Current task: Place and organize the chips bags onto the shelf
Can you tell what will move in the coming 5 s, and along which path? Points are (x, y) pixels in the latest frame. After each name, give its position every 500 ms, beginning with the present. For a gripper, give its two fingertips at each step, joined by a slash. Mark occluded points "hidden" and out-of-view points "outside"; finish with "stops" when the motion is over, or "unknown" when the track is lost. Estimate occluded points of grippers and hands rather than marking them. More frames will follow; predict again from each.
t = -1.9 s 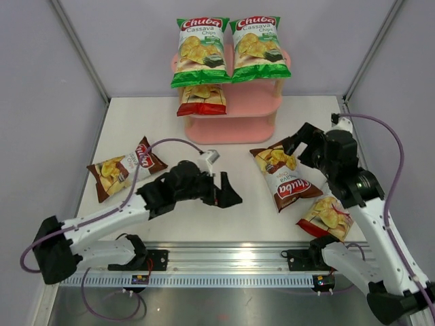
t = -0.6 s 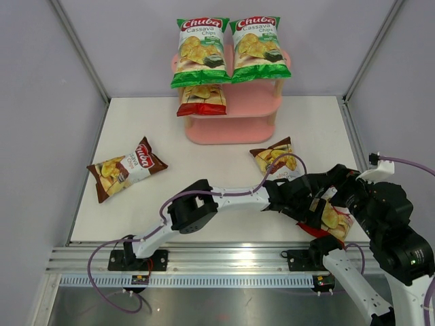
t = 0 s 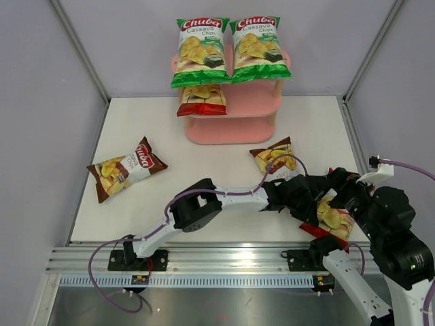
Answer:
red chips bag: (333, 208) (331, 209) (329, 206) (324, 199) (305, 186) (263, 171) (230, 160) (226, 158) (232, 162) (235, 162) (242, 159)
brown chips bag: (284, 174) (284, 174) (282, 173) (279, 171) stops
robot's left gripper: (313, 222)/(317, 224) (310, 223)/(313, 225) (316, 218)/(318, 220) (309, 210)/(310, 211) (296, 200)/(298, 201) (248, 186)/(249, 187) (217, 176)/(218, 177) (222, 177)/(223, 178) (234, 183)/(235, 183) (241, 186)/(242, 187) (235, 188)/(237, 190)
robot's right gripper: (307, 176)/(331, 180) (308, 175)/(331, 179) (309, 173)/(333, 177) (311, 172)/(334, 175) (309, 170)/(331, 175) (291, 169)/(306, 174) (264, 179)/(266, 193) (255, 176)/(253, 189) (250, 174)/(249, 187) (256, 175)/(255, 181) (258, 174)/(258, 177)

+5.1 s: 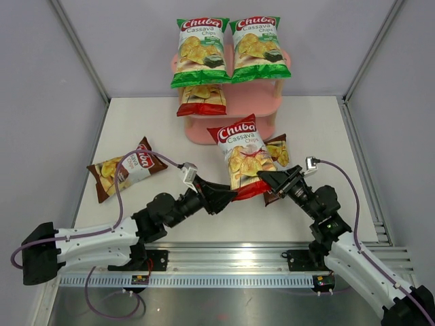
red chips bag: (245, 157) (253, 152) (260, 132) (256, 114) (255, 102) (252, 92) (250, 86) (251, 85) (251, 87) stops
robot's left gripper: (232, 187)/(237, 191) (209, 184)/(226, 193) (196, 188)/(217, 194) (193, 188)/(214, 195) (189, 188)/(210, 194) (183, 187)/(204, 193) (181, 188)/(202, 194) stops
robot's right gripper: (259, 172)/(259, 175) (262, 165)/(263, 168) (267, 145)/(269, 148) (265, 125)/(266, 128) (263, 111)/(264, 115) (258, 102)/(259, 106) (255, 94)/(257, 99) (256, 92)/(258, 97) (255, 92)/(259, 102) (258, 93)/(266, 107) (261, 99)/(268, 110)

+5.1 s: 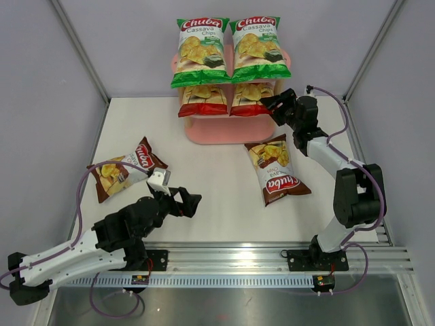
brown chips bag: (276, 170) (276, 170) (276, 170) (276, 170) (276, 170) (277, 169) (280, 172) (266, 178) (241, 180) (235, 176) (238, 175)
robot's left gripper: (178, 189)/(200, 195) (178, 189)/(200, 194) (181, 189)/(203, 195) (206, 178)/(228, 179) (244, 169)/(262, 166) (253, 168)/(269, 163) (267, 171)/(276, 168) (257, 178)/(260, 176) (230, 182)/(232, 180) (225, 176)/(226, 174) (230, 176)/(231, 174)
robot's right gripper: (262, 100)/(268, 109) (260, 96)/(266, 106) (268, 98)/(279, 112) (294, 112)/(311, 126) (297, 148)/(314, 158) (292, 157)/(308, 163) (288, 159)/(302, 165) (286, 163)/(301, 170) (276, 182)/(287, 192) (267, 192)/(271, 204) (263, 186)/(265, 198)

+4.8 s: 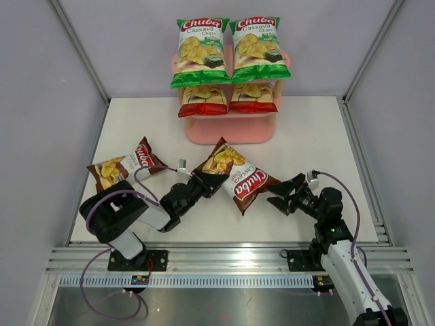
brown chips bag: (236, 175) (242, 173) (248, 170) (248, 158) (248, 146) (249, 135) (254, 124) stops
robot's left gripper: (227, 176)/(227, 174) (237, 175)/(237, 174) (239, 176)/(240, 173) (220, 174)/(226, 167) (189, 182)/(204, 175) (177, 180)/(196, 175) (165, 178)/(187, 176) (157, 180)/(180, 179) (154, 183)/(177, 182) (154, 184)/(179, 182) (126, 173)/(149, 160)
robot's right gripper: (266, 186)/(268, 198) (256, 187)/(259, 197) (260, 184)/(261, 187) (260, 178)/(262, 180) (255, 168)/(257, 170) (252, 143)/(254, 147) (254, 133)/(255, 137) (252, 130)/(253, 135) (252, 130)/(253, 140) (253, 132)/(255, 147) (255, 137)/(260, 152)

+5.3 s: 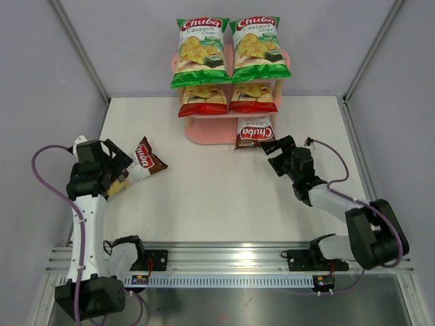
brown chips bag: (126, 169) (126, 169) (127, 168) (128, 166) (128, 166) (128, 165) (129, 162) (129, 159) (136, 161) (146, 164) (158, 167)
robot's left gripper: (109, 178)/(128, 160) (95, 194)/(106, 172) (118, 196)/(129, 176) (118, 188)/(129, 168) (108, 199)/(110, 175) (112, 199)/(111, 177) (109, 185)/(109, 164) (110, 177)/(110, 158) (111, 154)/(111, 154) (128, 161)/(128, 161) (140, 158)/(140, 158)
robot's right gripper: (262, 143)/(270, 158) (261, 156)/(271, 165) (257, 163)/(266, 169) (258, 167)/(268, 173) (258, 167)/(268, 173) (258, 165)/(268, 171) (257, 162)/(268, 169) (255, 161)/(266, 168) (255, 161)/(265, 168) (248, 158)/(256, 166) (221, 172)/(227, 183)

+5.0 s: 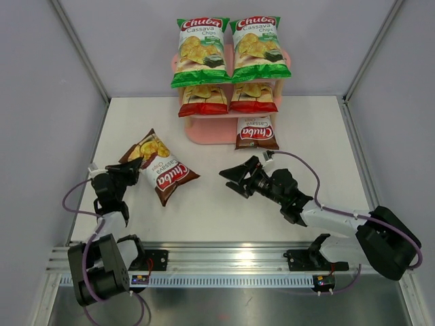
brown chips bag: (158, 167) (168, 168) (175, 172) (181, 176) (190, 172) (200, 160) (209, 143) (212, 137) (211, 128) (208, 126) (209, 125)
robot's left gripper: (140, 158)/(140, 158) (150, 157)/(149, 157) (157, 159)/(157, 159) (159, 166)/(157, 154) (156, 174)/(158, 157) (147, 176)/(152, 159) (144, 170)/(153, 156) (142, 169)/(154, 157) (143, 169)/(156, 158) (145, 169)/(158, 159) (147, 170)/(160, 159)
robot's right gripper: (221, 172)/(227, 183) (201, 179)/(207, 188) (194, 182)/(198, 187) (195, 188)/(196, 188) (203, 184)/(204, 185) (212, 168)/(213, 168) (218, 152)/(218, 152) (220, 144)/(221, 144) (217, 137)/(217, 137) (214, 135)/(215, 136) (217, 135)/(219, 137)

